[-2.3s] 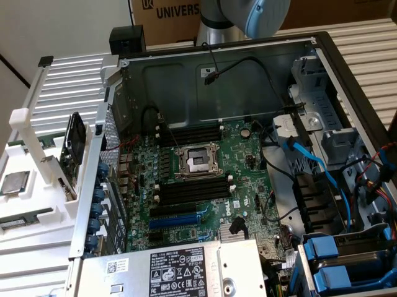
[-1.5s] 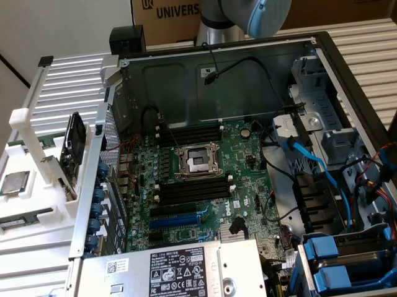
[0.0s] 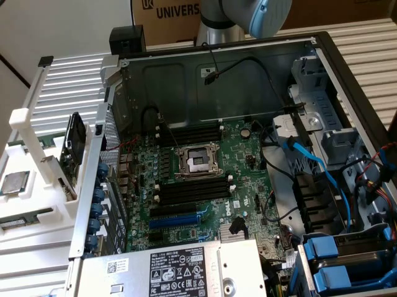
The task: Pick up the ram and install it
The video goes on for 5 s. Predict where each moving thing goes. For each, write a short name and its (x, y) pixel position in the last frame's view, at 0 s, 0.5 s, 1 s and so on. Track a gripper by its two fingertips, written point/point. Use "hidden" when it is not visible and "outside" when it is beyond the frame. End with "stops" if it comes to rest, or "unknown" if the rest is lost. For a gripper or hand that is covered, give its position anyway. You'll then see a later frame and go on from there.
black robot gripper: outside outside outside outside (2, 194)/(5, 189) (5, 199)/(8, 194) (7, 204)/(10, 199) (10, 209)/(13, 204) (14, 211)/(16, 206) (15, 212)/(18, 207) (16, 213)/(19, 208)

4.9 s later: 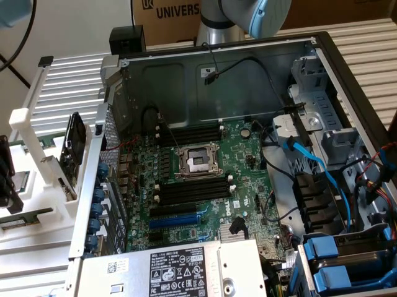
black robot gripper: (16, 213)/(19, 208) (16, 214)/(19, 206) (15, 216)/(19, 205) (15, 216)/(19, 205) (13, 218)/(18, 207) (13, 220)/(17, 209) (17, 220)/(21, 209) (19, 221)/(23, 210) (20, 222)/(24, 211) stops

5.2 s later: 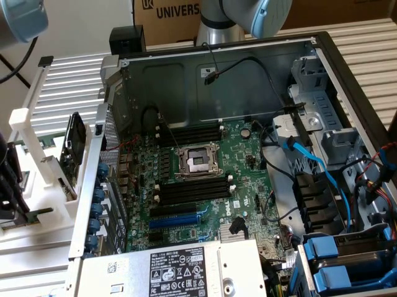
black robot gripper: (21, 224)/(25, 213) (21, 224)/(24, 213) (20, 224)/(24, 213) (20, 224)/(24, 213) (20, 224)/(24, 213) (20, 222)/(23, 215) (20, 220)/(22, 216) (20, 220)/(22, 216) (20, 220)/(22, 216) (19, 217)/(21, 213) (17, 214)/(19, 210)

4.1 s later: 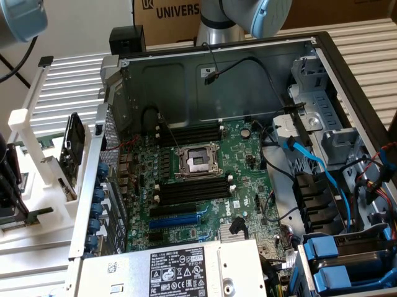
green RAM stick: (19, 219) (17, 216) (16, 214) (14, 211) (11, 207) (7, 202) (3, 197) (1, 189) (0, 181) (0, 168) (0, 161)
black robot gripper: (20, 220)/(22, 216) (19, 217)/(21, 213) (17, 213)/(19, 209) (15, 210)/(17, 206) (12, 206)/(14, 202) (8, 201)/(10, 197) (4, 196)/(6, 192) (2, 189)/(3, 184) (0, 183)/(0, 178) outside outside

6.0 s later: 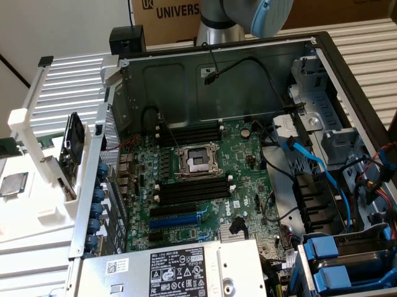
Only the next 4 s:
green RAM stick: (0, 152) (2, 143) (4, 134) (6, 125) (8, 116) (24, 111) (41, 106) (57, 101) (67, 98)
black robot gripper: outside outside outside outside (12, 113)/(14, 109) (28, 108)/(31, 104) (45, 103)/(47, 99) (61, 98)/(63, 94) (71, 95)/(73, 91)

